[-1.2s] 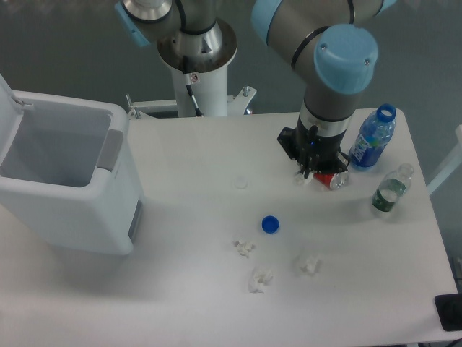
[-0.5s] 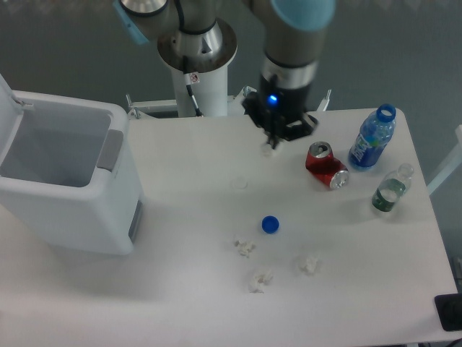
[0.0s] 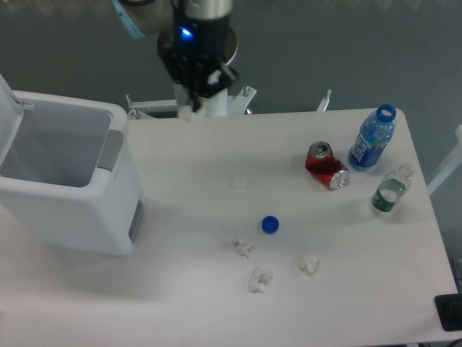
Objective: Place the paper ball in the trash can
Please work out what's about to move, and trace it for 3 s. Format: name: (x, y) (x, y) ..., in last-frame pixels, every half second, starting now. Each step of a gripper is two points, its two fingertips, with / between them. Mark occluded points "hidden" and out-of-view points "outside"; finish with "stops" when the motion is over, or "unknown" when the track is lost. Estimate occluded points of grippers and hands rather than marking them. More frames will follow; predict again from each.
crumpled white paper ball: (191, 113) (110, 119) (88, 145) (75, 169) hidden hidden hidden
gripper: (195, 105)/(195, 105) (109, 115)/(109, 115) (60, 134)/(59, 134) (70, 146)/(42, 123) (78, 146)/(41, 117) (173, 155)/(121, 135) (289, 185)/(242, 172)

